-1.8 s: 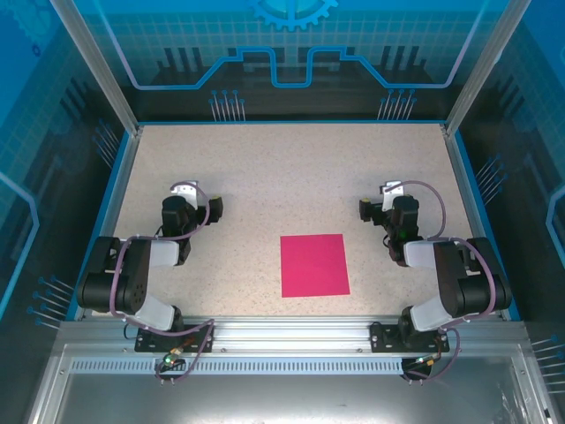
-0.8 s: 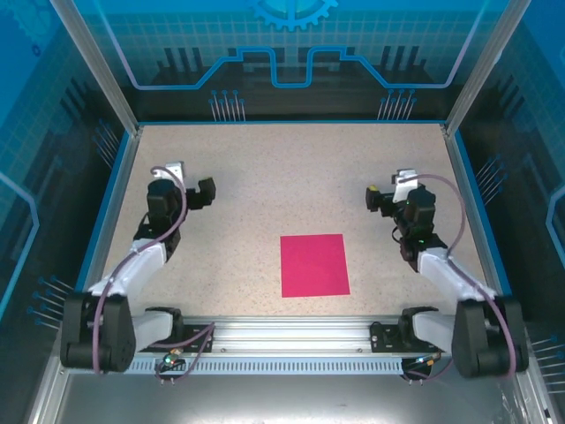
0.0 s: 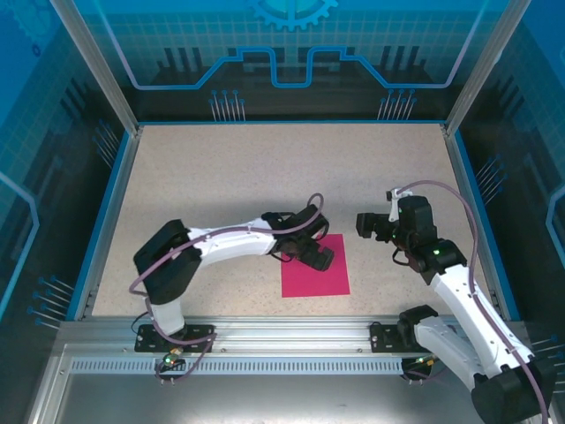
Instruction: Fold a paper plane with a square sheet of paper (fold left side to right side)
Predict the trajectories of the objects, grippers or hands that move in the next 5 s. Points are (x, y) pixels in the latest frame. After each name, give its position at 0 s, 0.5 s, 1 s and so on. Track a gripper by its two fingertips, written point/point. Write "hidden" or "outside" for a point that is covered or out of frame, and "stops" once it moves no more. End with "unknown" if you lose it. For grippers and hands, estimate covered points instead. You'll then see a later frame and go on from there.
pink square paper: (314, 265) (313, 263) (307, 240) (306, 234) (305, 231) (306, 231) (306, 226) (304, 215) (302, 207) (302, 208) (296, 223)
robot's left gripper: (297, 247)/(324, 261) (300, 249)/(326, 264) (295, 226)/(320, 239) (290, 218)/(316, 229) (280, 243)/(301, 245) (282, 247)/(297, 248) (282, 244)/(295, 245) (255, 214)/(269, 211) (263, 198)/(272, 202) (278, 206)/(279, 206) (272, 224)/(272, 224)
robot's right gripper: (363, 217)/(395, 218) (366, 217)/(399, 217) (365, 216)/(398, 217) (351, 219)/(381, 220) (317, 211)/(345, 209) (308, 219)/(334, 216) (308, 229)/(320, 228) (310, 214)/(316, 213) (311, 207)/(314, 205) (312, 208)/(320, 204) (324, 211)/(343, 210)

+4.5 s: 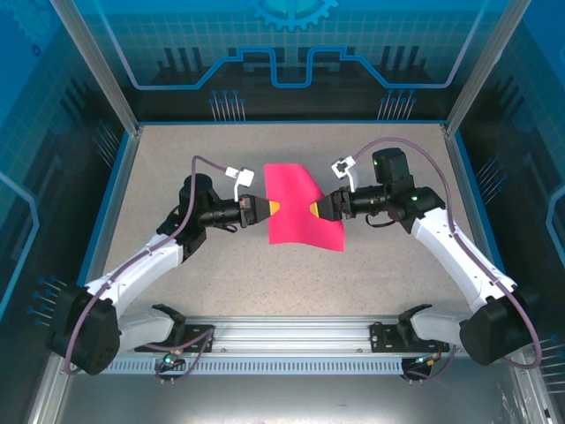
pink square paper: (302, 208) (296, 223) (298, 226) (300, 228) (301, 229) (301, 229) (302, 228) stops
robot's left gripper: (279, 206)/(279, 206) (273, 224)/(273, 224) (267, 229)/(267, 229) (273, 224)/(281, 223) (295, 227)/(305, 225) (296, 228)/(304, 226) (296, 227)/(304, 226) (284, 223)/(296, 221) (288, 226)/(301, 224) stops
robot's right gripper: (312, 208)/(319, 204) (324, 211)/(343, 209) (315, 230)/(320, 231) (315, 235)/(320, 236) (317, 236)/(322, 236) (313, 219)/(320, 221) (308, 228)/(309, 229) (312, 221)/(312, 221) (318, 227)/(318, 227) (318, 225)/(326, 227) (334, 227)/(344, 229)

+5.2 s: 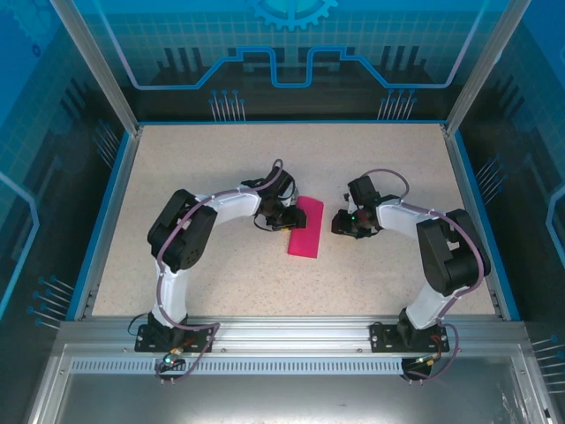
robot's left gripper: (291, 229)/(302, 228) (291, 229)/(303, 228) (291, 229)/(303, 229) (291, 229)/(304, 229) (291, 230)/(304, 230) (291, 230)/(304, 230) (291, 230)/(304, 230) (291, 229)/(305, 229) (291, 219)/(303, 219) (304, 225)/(310, 225) (294, 230)/(299, 229)
robot's right gripper: (336, 230)/(345, 232) (336, 230)/(345, 232) (335, 230)/(345, 232) (335, 230)/(344, 232) (335, 230)/(344, 232) (330, 228)/(337, 230) (318, 228)/(318, 228) stops

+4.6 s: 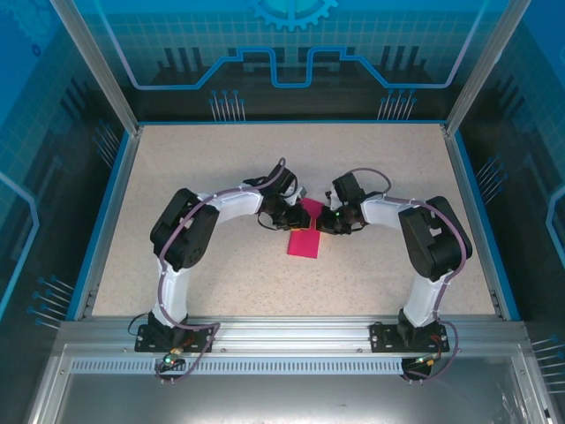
robot's left gripper: (303, 228)/(308, 228) (294, 230)/(298, 229) (291, 224)/(295, 223) (302, 231)/(307, 230) (302, 232)/(307, 231) (301, 233)/(305, 232) (294, 248)/(299, 248) (289, 265)/(294, 265) (300, 236)/(304, 236) (299, 243)/(304, 242) (299, 243)/(304, 242)
robot's right gripper: (318, 229)/(318, 229) (318, 230)/(319, 230) (318, 230)/(319, 230) (318, 229)/(318, 229) (312, 215)/(312, 215) (309, 216)/(309, 216) (308, 216)/(309, 217) (308, 216)/(308, 216) (308, 216)/(308, 216) (306, 212)/(308, 213) (321, 228)/(322, 228)

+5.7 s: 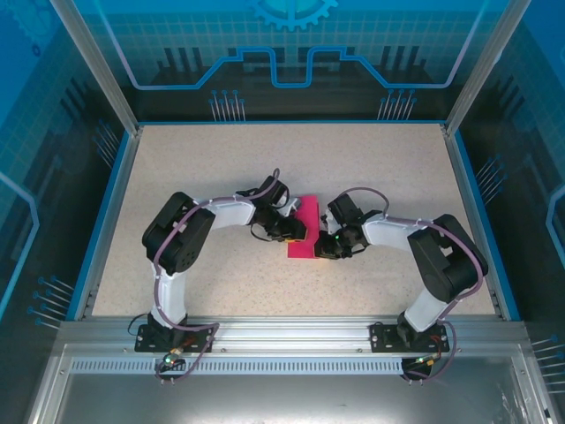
robot's left gripper: (299, 240)/(305, 239) (301, 228)/(307, 227) (297, 226)/(303, 225) (296, 211)/(302, 210) (296, 203)/(302, 201) (289, 198)/(296, 196) (293, 206)/(300, 204) (301, 230)/(308, 229) stops
robot's right gripper: (317, 255)/(318, 256) (317, 255)/(318, 255) (318, 255)/(319, 255) (319, 254)/(320, 254) (319, 254)/(320, 254) (324, 255)/(326, 255) (332, 227)/(347, 230) (331, 230)/(346, 235) (329, 234)/(339, 239) (324, 244)/(334, 248) (321, 249)/(331, 253)

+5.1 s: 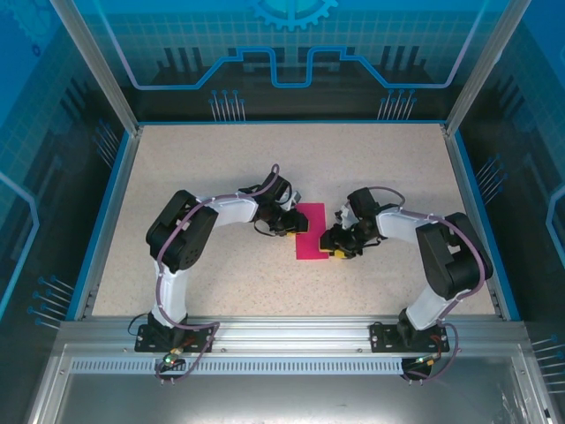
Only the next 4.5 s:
robot's left gripper: (299, 233)/(306, 232) (299, 234)/(307, 232) (298, 230)/(308, 229) (288, 228)/(297, 229) (295, 244)/(305, 249) (321, 252)/(332, 260) (314, 246)/(326, 256) (315, 246)/(328, 257) (313, 243)/(327, 255) (318, 246)/(332, 259)
robot's right gripper: (321, 249)/(330, 254) (319, 248)/(328, 253) (317, 247)/(326, 252) (317, 244)/(326, 249) (313, 226)/(321, 232) (310, 222)/(318, 228) stops

